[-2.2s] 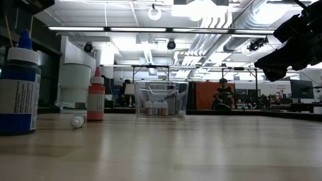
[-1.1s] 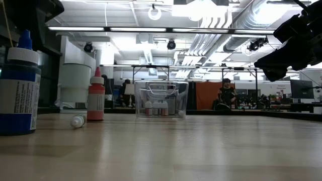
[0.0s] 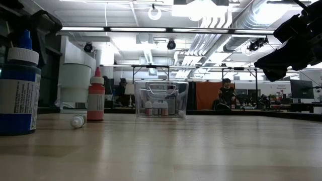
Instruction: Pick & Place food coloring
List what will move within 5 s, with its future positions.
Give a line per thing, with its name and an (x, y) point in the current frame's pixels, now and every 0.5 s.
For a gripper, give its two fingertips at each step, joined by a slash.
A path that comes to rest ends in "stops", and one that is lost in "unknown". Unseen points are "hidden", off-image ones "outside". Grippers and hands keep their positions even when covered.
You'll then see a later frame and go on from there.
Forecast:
large blue food coloring bottle: (20, 86) (20, 86) (19, 78) (19, 70) (82, 31) (125, 29) (145, 46) (152, 61) (155, 73) (158, 85) (161, 94)
robot's left gripper: (41, 58)/outside (35, 56)/(4, 48) (31, 54)/(11, 49) (30, 50)/(12, 44) (78, 2)/outside (132, 8)/(133, 4) (141, 34)/(145, 32) (147, 48)/(149, 47) (151, 73)/(153, 73) (157, 79)/(159, 80) (158, 86)/(160, 86)

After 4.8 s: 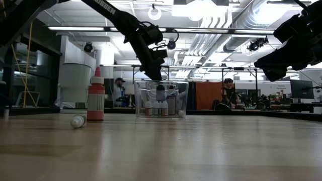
large blue food coloring bottle: (160, 93) (161, 96) (162, 100) stops
robot's left gripper: (158, 85)/(160, 85) (159, 90)/(161, 90) (158, 90)/(161, 89) (157, 83)/(159, 83) (150, 59)/(152, 57) (135, 36)/(134, 30) (122, 15)/(110, 7) (108, 26)/(87, 23) (86, 73)/(57, 74) (92, 92)/(51, 97) (95, 107)/(54, 113)

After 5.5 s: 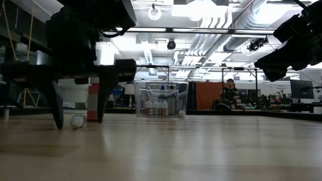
small white-capped bottle: (78, 121) (78, 121) (78, 121) (80, 120) (94, 114) (139, 81) (165, 57) (165, 58) (151, 70) (146, 73) (144, 77)
robot's left gripper: (98, 119)/(60, 125) (95, 120)/(60, 125) (85, 121)/(64, 124) (81, 124)/(69, 125) (91, 118)/(82, 120) (140, 76)/(135, 75) (173, 44)/(171, 42) (170, 52)/(170, 51) (153, 67)/(153, 65) (147, 70)/(148, 69) (147, 73)/(148, 72)

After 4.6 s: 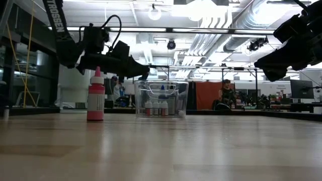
small white-capped bottle: (145, 73) (144, 78) (142, 83) (141, 86) (140, 89) (140, 107) (142, 113) stops
robot's left gripper: (147, 71)/(147, 70) (146, 74)/(147, 73) (144, 78)/(145, 77) (144, 86)/(144, 84) (144, 86)/(145, 84) (145, 83)/(146, 80) (144, 51)/(144, 47) (123, 42)/(121, 39) (106, 33)/(101, 30) (95, 51)/(89, 48) (101, 69)/(90, 63)

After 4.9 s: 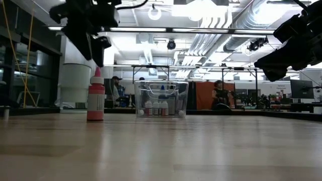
large pink-red food coloring bottle: (96, 96) (96, 96) (96, 96) (96, 96) (96, 96) (103, 85) (111, 70) (125, 38) (144, 38) (156, 57) (156, 79)
robot's left gripper: (99, 65)/(88, 57) (102, 77)/(89, 70) (106, 82)/(92, 74) (105, 87)/(92, 80) (103, 86)/(94, 81) (101, 85)/(97, 83) (113, 58)/(109, 55) (120, 23)/(117, 21) (141, 26)/(141, 26) (153, 45)/(153, 45) (156, 68)/(155, 68)

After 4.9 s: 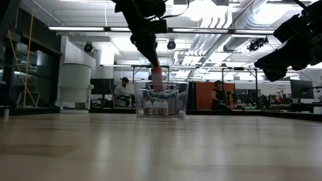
large pink-red food coloring bottle: (157, 75) (154, 92) (155, 94) (156, 96) (156, 99) stops
robot's left gripper: (155, 65)/(155, 65) (155, 82)/(154, 82) (156, 84)/(155, 83) (158, 88)/(157, 87) (157, 89)/(156, 89) (158, 89)/(156, 88) (158, 88)/(156, 88) (161, 70)/(159, 69) (158, 1)/outside outside (91, 6)/(91, 6)

